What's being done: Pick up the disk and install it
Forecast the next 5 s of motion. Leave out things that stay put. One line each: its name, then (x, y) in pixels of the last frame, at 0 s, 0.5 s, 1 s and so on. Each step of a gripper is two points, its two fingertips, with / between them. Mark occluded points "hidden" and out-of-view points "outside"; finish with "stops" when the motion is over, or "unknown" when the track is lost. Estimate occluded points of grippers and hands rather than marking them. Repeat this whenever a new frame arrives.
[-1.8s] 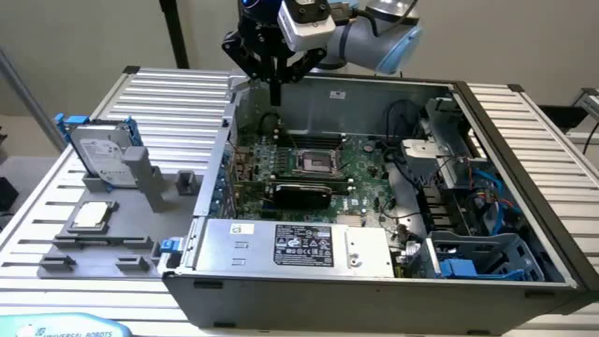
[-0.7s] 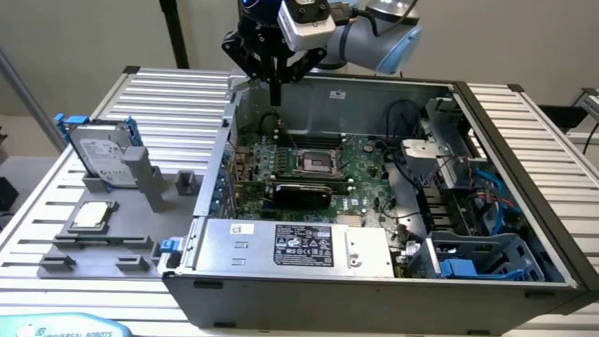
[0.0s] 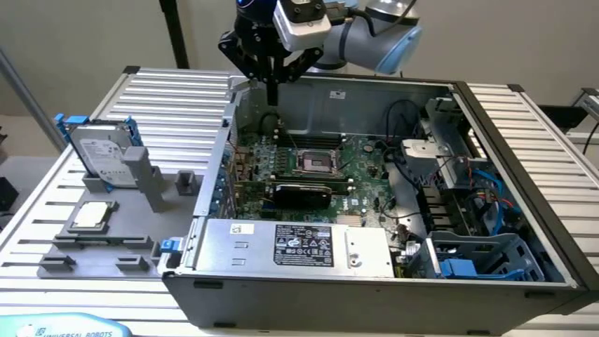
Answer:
gripper: (273, 104)/(273, 104) (258, 103)/(257, 103) (241, 103)/(241, 103) (225, 103)/(225, 103) (209, 102)/(209, 102) (193, 102)/(193, 102) (177, 103)/(177, 102) (160, 103)/(159, 103) (144, 104)/(143, 104) (128, 105)/(127, 104) (112, 106)/(112, 106)

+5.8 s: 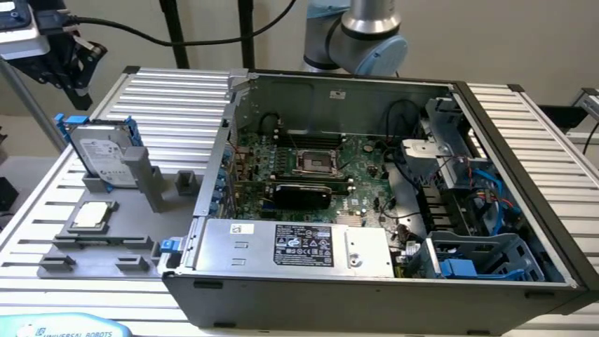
gripper: (87, 108)/(87, 108) (73, 110)/(73, 110) (68, 110)/(68, 110) stops

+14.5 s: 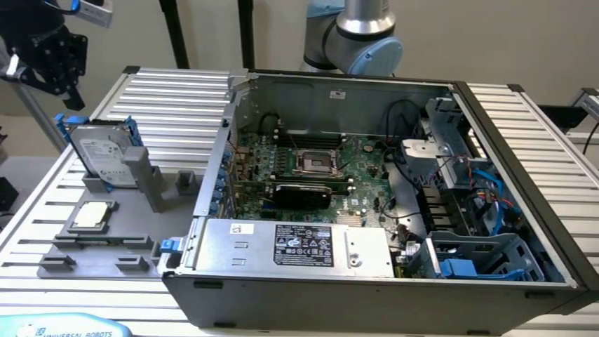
gripper: (77, 109)/(76, 110) (77, 110)/(76, 110) (75, 110)/(75, 111) (74, 111)/(74, 111) (72, 112)/(69, 115) (76, 110)/(67, 120) (81, 110)/(67, 127) (84, 115)/(70, 132) (87, 119)/(73, 136) (89, 123)/(75, 141) (91, 127)/(78, 145)

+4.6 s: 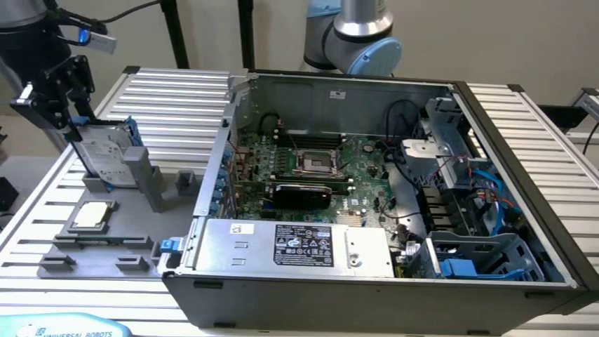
gripper: (89, 124)/(76, 142) (91, 128)/(78, 146) (92, 131)/(80, 148) (91, 135)/(83, 146) stops

